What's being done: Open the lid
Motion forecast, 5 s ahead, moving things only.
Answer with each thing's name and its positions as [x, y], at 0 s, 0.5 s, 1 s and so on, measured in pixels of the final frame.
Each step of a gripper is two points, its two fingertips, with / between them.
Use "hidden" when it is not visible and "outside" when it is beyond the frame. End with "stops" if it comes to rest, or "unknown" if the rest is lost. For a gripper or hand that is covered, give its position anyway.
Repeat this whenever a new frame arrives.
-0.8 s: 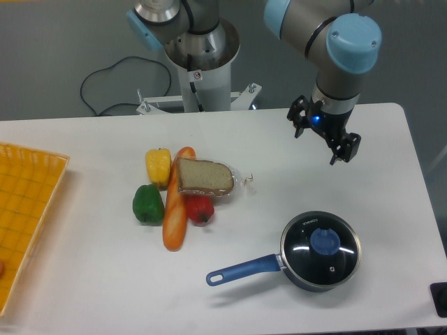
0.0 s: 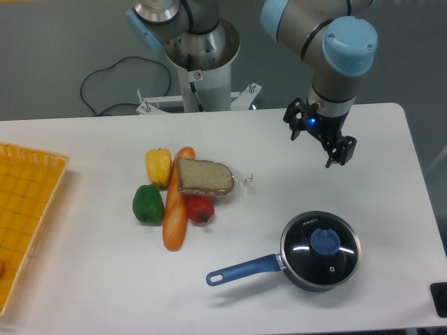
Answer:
gripper: [328, 166]/[296, 141] [326, 170]/[292, 146] [330, 182]/[295, 160] [344, 200]/[308, 178] [351, 219]/[313, 197] [345, 231]/[307, 208] [352, 239]/[314, 217] [352, 242]/[314, 220] [352, 242]/[314, 220] [351, 244]/[313, 221] [346, 242]/[308, 220]

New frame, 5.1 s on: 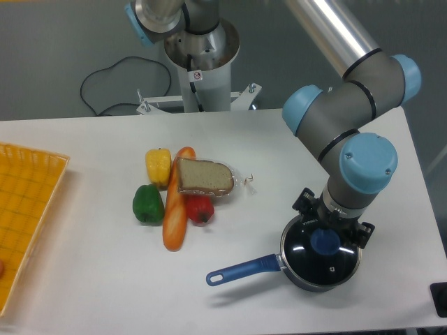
gripper: [345, 242]/[307, 220] [348, 242]/[310, 220] [346, 236]/[308, 213] [346, 237]/[309, 214] [349, 245]/[310, 224] [350, 253]/[311, 232] [350, 253]/[312, 233] [346, 253]/[309, 233] [342, 251]/[306, 232] [335, 250]/[309, 236] [334, 250]/[310, 237]

